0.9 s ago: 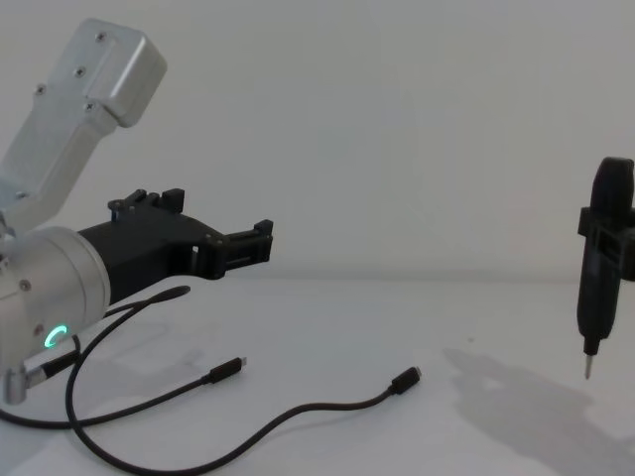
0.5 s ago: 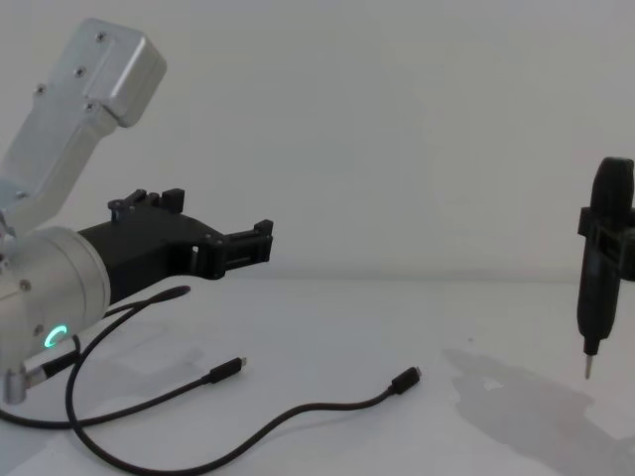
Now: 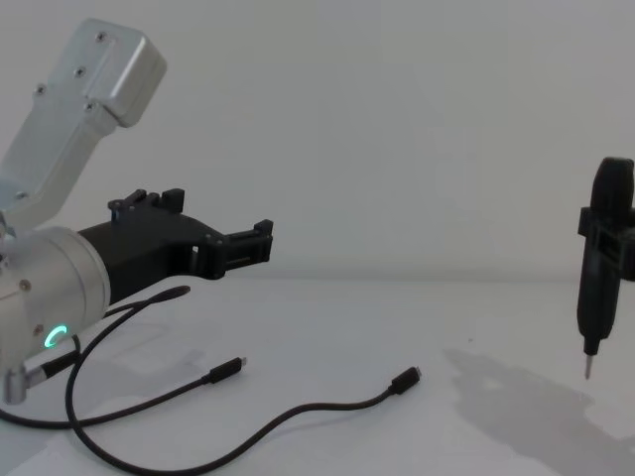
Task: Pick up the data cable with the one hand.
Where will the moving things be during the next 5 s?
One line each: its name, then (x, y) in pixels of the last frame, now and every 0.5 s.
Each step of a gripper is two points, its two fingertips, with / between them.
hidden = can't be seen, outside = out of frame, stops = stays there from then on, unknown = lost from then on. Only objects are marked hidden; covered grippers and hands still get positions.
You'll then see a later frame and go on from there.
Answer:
black voltage tester pen: (603, 260) (603, 260) (599, 253) (576, 220) (552, 195) (525, 189) (506, 192) (494, 194) (483, 196) (479, 199) (481, 204)
left gripper: (266, 230)/(176, 199) (266, 230)/(176, 199) (269, 230)/(179, 199) (283, 232)/(198, 199) (304, 249)/(227, 216) (322, 289)/(255, 255) (327, 330)/(267, 289) (328, 365)/(272, 315) (329, 400)/(278, 341) (322, 410)/(281, 356) (310, 404)/(282, 365)
right gripper: (585, 222)/(617, 219) (585, 222)/(617, 219) (581, 216)/(613, 213) (558, 183)/(593, 180) (535, 158)/(571, 156) (507, 152)/(545, 150) (489, 155)/(526, 153) (478, 158)/(514, 156) (467, 161)/(503, 159) (464, 164)/(499, 163) (466, 169)/(500, 168)

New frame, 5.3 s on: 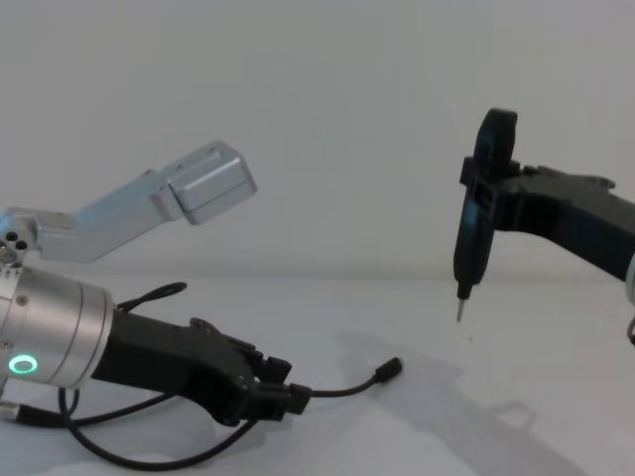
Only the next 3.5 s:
black data cable: (182, 390) (181, 380) (186, 370) (191, 360) (193, 357) stops
black voltage tester pen: (482, 206) (458, 221) (432, 222) (436, 213) (443, 207) (447, 203) (446, 209) (446, 212)
left gripper: (303, 400)/(283, 371) (296, 383)/(288, 369) (299, 366)/(294, 355) (308, 347)/(303, 337) (311, 342)/(306, 331) stops
right gripper: (467, 172)/(501, 171) (444, 187)/(477, 185) (418, 187)/(449, 185) (421, 178)/(453, 177) (428, 173)/(459, 172) (433, 170)/(464, 169) (431, 177)/(463, 176) (431, 181)/(462, 179)

